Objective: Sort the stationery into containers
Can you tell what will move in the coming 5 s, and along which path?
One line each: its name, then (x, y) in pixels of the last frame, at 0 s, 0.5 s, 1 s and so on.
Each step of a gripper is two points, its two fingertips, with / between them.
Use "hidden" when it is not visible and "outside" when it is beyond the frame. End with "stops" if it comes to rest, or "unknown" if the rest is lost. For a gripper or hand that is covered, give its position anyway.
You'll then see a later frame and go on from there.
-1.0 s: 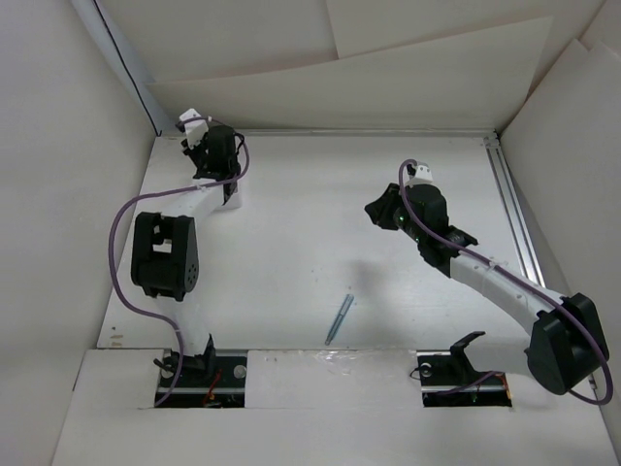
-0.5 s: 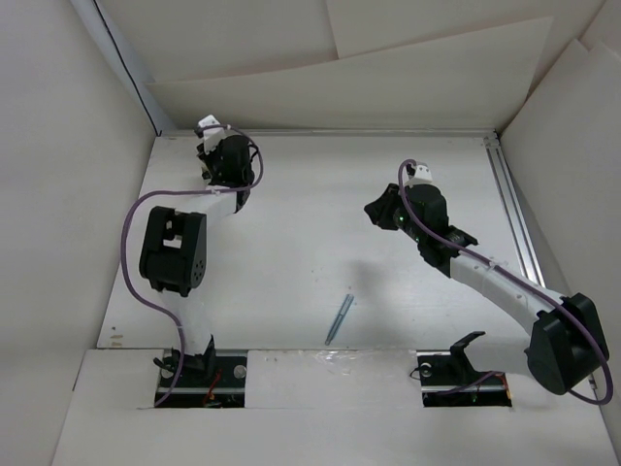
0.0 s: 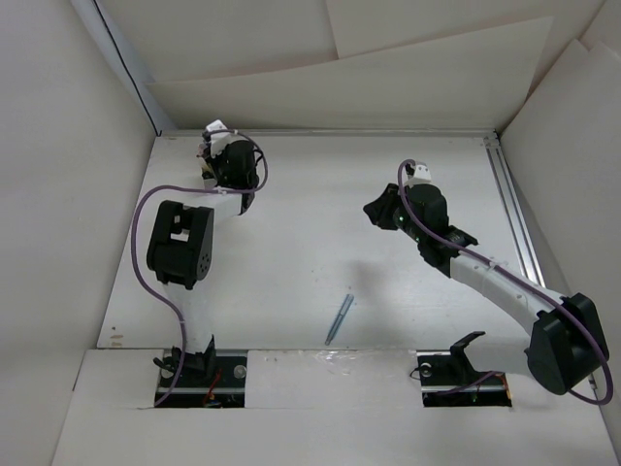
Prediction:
light blue utility knife: (340, 319) (340, 319) (340, 319) (338, 319) (336, 319) (333, 318) (333, 318) (333, 315) (283, 198) hidden hidden
left gripper: (206, 158)/(205, 149) (216, 164)/(216, 153) (264, 173)/(268, 166) (324, 238)/(336, 238) (327, 289)/(344, 292) (327, 305)/(341, 306) (330, 305)/(339, 306) (331, 302)/(340, 304) (273, 186)/(279, 183) (216, 159)/(218, 151) (198, 146)/(198, 138)
right gripper: (367, 212)/(364, 207) (367, 212)/(364, 208) (372, 211)/(369, 206) (381, 206)/(378, 201) (383, 207)/(381, 202) (384, 208)/(381, 203) (385, 210)/(382, 205) (381, 211)/(379, 206) (379, 212)/(377, 207) stops

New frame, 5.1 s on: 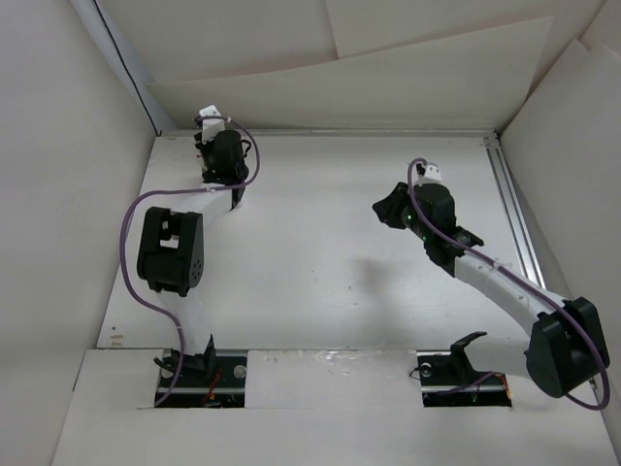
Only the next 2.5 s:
left gripper: (198, 146)/(198, 138) (205, 148)/(206, 141) (199, 150)/(212, 143) (236, 159)/(250, 153) (290, 175)/(294, 171) (323, 184)/(321, 182)
right gripper: (376, 210)/(373, 205) (375, 209)/(372, 204) (375, 209)/(372, 204) (378, 214)/(368, 204) (383, 220)/(363, 203) (386, 223)/(360, 203)

